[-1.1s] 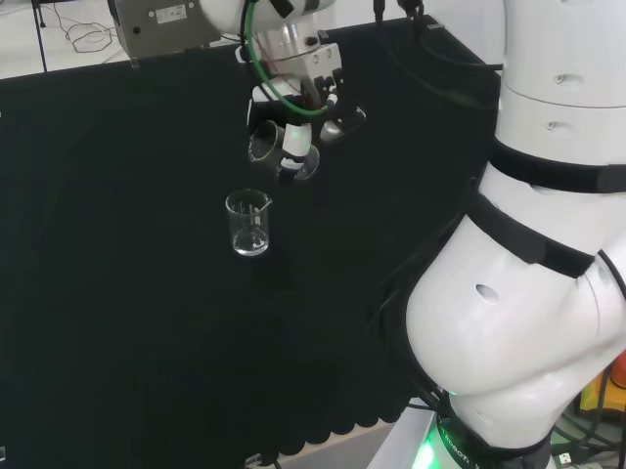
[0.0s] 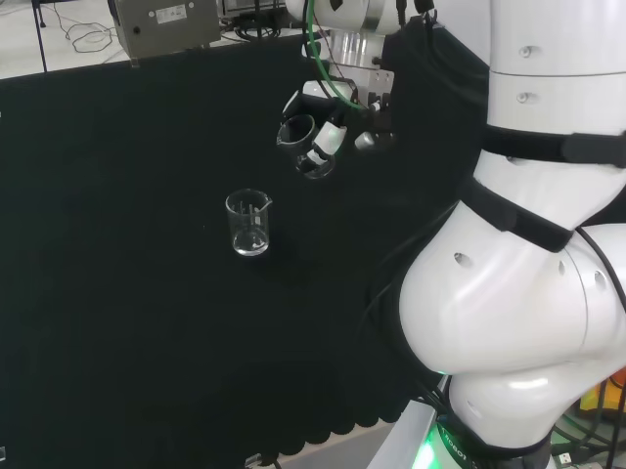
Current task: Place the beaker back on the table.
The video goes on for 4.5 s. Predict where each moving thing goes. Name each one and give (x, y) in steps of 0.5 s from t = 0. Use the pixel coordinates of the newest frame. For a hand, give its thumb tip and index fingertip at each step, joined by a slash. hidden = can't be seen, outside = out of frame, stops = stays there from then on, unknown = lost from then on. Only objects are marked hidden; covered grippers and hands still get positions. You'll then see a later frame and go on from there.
clear glass beaker: (306, 148) (307, 154) (307, 163) (306, 167) stops
white and black robot hand: (302, 168)/(284, 127) (304, 171)/(287, 134) (304, 179)/(288, 144) (303, 182)/(288, 148) (302, 183)/(289, 149) (303, 183)/(292, 147) (301, 184)/(291, 147) (299, 186)/(287, 149) (297, 187)/(283, 149) (292, 178)/(278, 138)

